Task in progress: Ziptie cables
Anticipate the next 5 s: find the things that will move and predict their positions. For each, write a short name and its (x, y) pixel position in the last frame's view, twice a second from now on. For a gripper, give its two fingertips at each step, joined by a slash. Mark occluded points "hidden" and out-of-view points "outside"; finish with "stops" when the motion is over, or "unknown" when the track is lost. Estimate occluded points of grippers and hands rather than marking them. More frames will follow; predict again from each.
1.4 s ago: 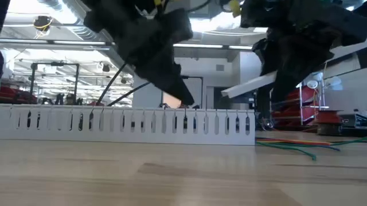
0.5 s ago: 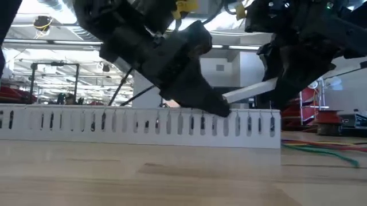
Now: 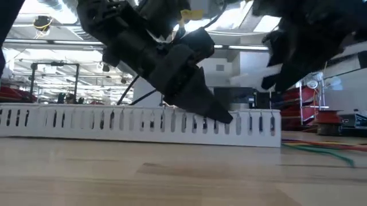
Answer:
white slotted cable duct: (143, 125) (140, 125) (136, 126) (134, 126) (134, 126) (133, 126) (131, 126) (126, 126) (124, 125) (126, 125) (128, 125)
long white duct cover: (303, 63) (307, 75) (310, 87) (312, 95) (309, 99) (307, 104) (303, 110) (298, 111) (298, 110) (298, 108) (299, 107)
bundle of coloured wires: (224, 137) (220, 138) (217, 138) (214, 138) (214, 138) (214, 138) (210, 138) (205, 138) (202, 138) (205, 139) (207, 139)
left gripper: (230, 122)/(227, 118) (234, 120)/(232, 116) (238, 117)/(236, 114) (244, 113)/(243, 110) (245, 119)/(242, 115) (245, 122)/(241, 119) (239, 126)/(236, 121) (225, 125)/(223, 119) (193, 129)/(194, 116) (197, 133)/(196, 121) (201, 136)/(199, 124)
right gripper: (279, 92)/(264, 88) (291, 103)/(276, 98) (303, 114)/(287, 108) (309, 121)/(293, 115) (302, 126)/(286, 119) (297, 131)/(280, 124) (291, 138)/(274, 131) (280, 140)/(267, 134) (275, 140)/(263, 134) (278, 139)/(264, 136) (282, 138)/(265, 138)

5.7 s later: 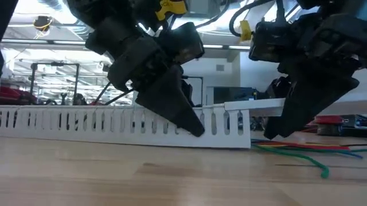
long white duct cover: (299, 106) (300, 109) (300, 108) (299, 107) (295, 108) (289, 111) (283, 113) (284, 114) (285, 114) (285, 113) (283, 110)
left gripper: (201, 136)/(199, 124) (205, 135)/(201, 124) (216, 119)/(213, 114) (221, 125)/(218, 118) (225, 129)/(221, 120) (203, 121)/(205, 114) (164, 109)/(177, 103) (183, 100)/(184, 104) (181, 124)/(185, 113) (185, 130)/(186, 118) (187, 131)/(188, 119)
right gripper: (283, 136)/(268, 138) (285, 139)/(268, 138) (287, 139)/(269, 138) (284, 138)/(267, 137) (274, 138)/(261, 136) (257, 139)/(250, 137) (244, 141)/(240, 138) (244, 142)/(240, 138) (249, 142)/(243, 138) stops

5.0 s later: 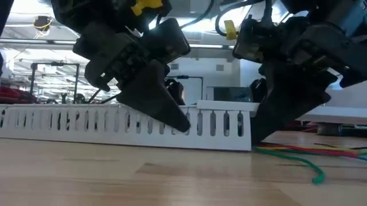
white slotted cable duct: (128, 125) (111, 117) (113, 119) (115, 118) (122, 123) (123, 123) (126, 124) stops
long white duct cover: (284, 110) (273, 106) (274, 112) (276, 113) (278, 111) (278, 108) (280, 110) (282, 108) (281, 109) (278, 109) (274, 110)
bundle of coloured wires: (206, 141) (190, 134) (191, 137) (193, 137) (200, 140) (202, 140) (204, 140) (206, 140) stops
left gripper: (187, 131)/(188, 119) (195, 120)/(194, 112) (179, 118)/(181, 115) (164, 133)/(166, 118) (170, 143)/(171, 125) (177, 143)/(175, 126) (184, 144)/(181, 126) (190, 143)/(186, 126) (189, 143)/(186, 126) (193, 143)/(189, 126) (197, 143)/(191, 126)
right gripper: (252, 144)/(245, 139) (222, 131)/(219, 131) (225, 138)/(223, 135) (230, 141)/(227, 136) (241, 143)/(237, 138) (245, 143)/(240, 139) (248, 146)/(244, 140) (283, 141)/(265, 142) (292, 137)/(272, 142) (277, 138)/(260, 141) (260, 139)/(248, 139)

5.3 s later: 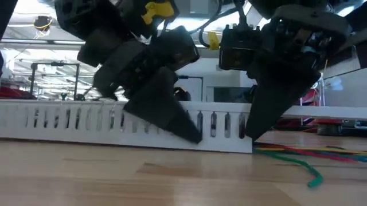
white slotted cable duct: (128, 124) (126, 125) (123, 126) (122, 126) (123, 126) (122, 126) (116, 126) (110, 125) (108, 125) (104, 124) (99, 123)
long white duct cover: (272, 110) (269, 111) (265, 111) (265, 111) (265, 111) (264, 111) (257, 111) (251, 110) (250, 108) (248, 109) (246, 113)
bundle of coloured wires: (207, 141) (205, 141) (202, 141) (201, 141) (202, 141) (201, 141) (195, 141) (189, 141) (187, 141) (182, 139) (178, 139)
left gripper: (199, 142)/(193, 126) (194, 124)/(191, 117) (189, 106)/(189, 108) (161, 105)/(164, 102) (144, 102)/(143, 93) (136, 126)/(143, 109) (137, 128)/(143, 113) (138, 130)/(143, 116) (140, 131)/(143, 117) (140, 124)/(143, 113) (133, 118)/(138, 110)
right gripper: (250, 139)/(241, 137) (247, 140)/(241, 136) (245, 140)/(241, 136) (243, 140)/(239, 136) (245, 140)/(241, 136) (242, 140)/(239, 136) (230, 139)/(225, 136) (217, 138)/(211, 137) (215, 137)/(207, 136) (207, 131)/(203, 133) (201, 126)/(199, 127)

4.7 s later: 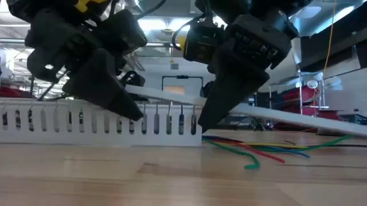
white slotted cable duct: (101, 123) (97, 124) (94, 124) (91, 125) (90, 125) (89, 125) stops
long white duct cover: (247, 110) (245, 114) (244, 118) (243, 119) (245, 109) (247, 99) (238, 95) (234, 105) (242, 101) (248, 92) (245, 94)
left gripper: (139, 120)/(143, 110) (128, 118)/(134, 110) (118, 116)/(125, 110) (111, 113)/(119, 109) (119, 106)/(125, 102) (128, 99)/(131, 94) (119, 82)/(122, 79) (109, 83)/(112, 79) (112, 78)/(115, 75) (126, 68)/(126, 64) (142, 72)/(138, 67)
right gripper: (202, 127)/(200, 131) (200, 125)/(198, 124) (199, 124)/(196, 117) (199, 120)/(197, 110) (210, 109)/(209, 101) (222, 98)/(221, 93) (213, 91)/(213, 87) (203, 100)/(204, 95) (211, 97)/(211, 91) (220, 87)/(220, 82) (213, 89)/(213, 84)

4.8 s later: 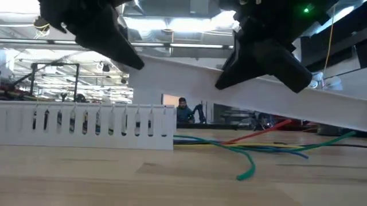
long white duct cover: (248, 93) (242, 94) (249, 70) (254, 72) (256, 80) (257, 80) (258, 80) (259, 80) (258, 62) (263, 55) (255, 60)
left gripper: (141, 69)/(137, 64) (144, 77)/(140, 71) (153, 54)/(149, 47) (160, 42)/(157, 34) (166, 45)/(161, 35) (167, 44)/(163, 34) (169, 44)/(165, 33) (158, 48)/(161, 36) (148, 60)/(157, 47) (141, 60)/(152, 53) (137, 68)/(140, 64)
right gripper: (218, 89)/(218, 84) (205, 90)/(206, 84) (209, 41)/(212, 49) (189, 32)/(203, 39) (177, 38)/(191, 54) (176, 50)/(179, 66) (178, 51)/(179, 65) (185, 59)/(185, 70) (188, 63)/(188, 73) (201, 68)/(198, 77) (224, 80)/(213, 81)

